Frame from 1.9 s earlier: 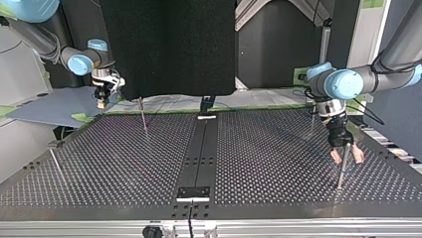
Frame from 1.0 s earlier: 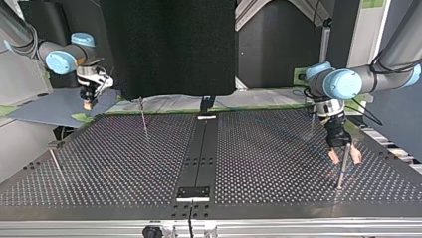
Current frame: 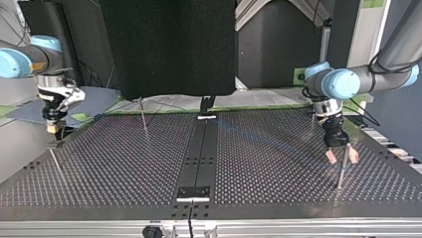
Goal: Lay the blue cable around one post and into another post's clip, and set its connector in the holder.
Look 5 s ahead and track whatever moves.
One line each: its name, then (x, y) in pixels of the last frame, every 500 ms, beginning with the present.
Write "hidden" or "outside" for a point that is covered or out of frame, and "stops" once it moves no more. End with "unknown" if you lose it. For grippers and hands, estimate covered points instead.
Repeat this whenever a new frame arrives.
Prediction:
robot's right gripper: (57, 126) (38, 129) (55, 126) (57, 134) (56, 131) (51, 137) (50, 138) (55, 138) stops

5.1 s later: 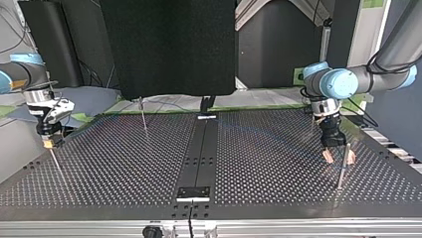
robot's left gripper: (337, 154) (336, 154) (336, 154) (336, 154) (336, 154) (336, 154) (333, 149) (338, 144) (335, 135) (327, 124) (339, 132)

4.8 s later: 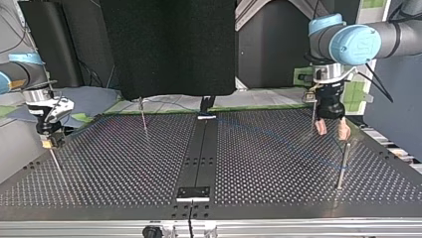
robot's left gripper: (331, 126) (358, 139) (370, 148) (358, 158) (343, 137) (339, 123) (339, 122) (340, 122) (344, 126) (348, 126) (348, 126)

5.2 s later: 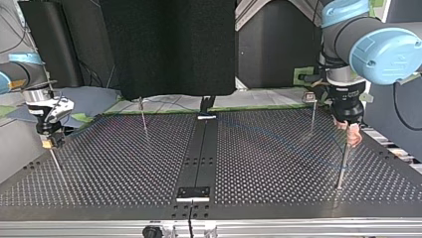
robot's left gripper: (347, 126) (347, 126) (313, 117) (265, 97) (246, 74) (243, 53) (249, 41) (253, 33) (250, 39) (249, 46) (247, 53)

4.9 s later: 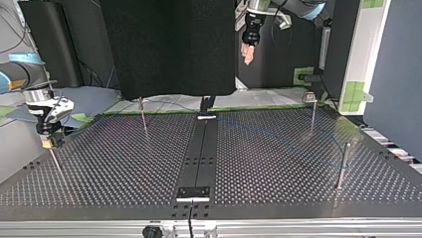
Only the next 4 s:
robot's left gripper: (247, 52) (249, 58) (248, 62) stops

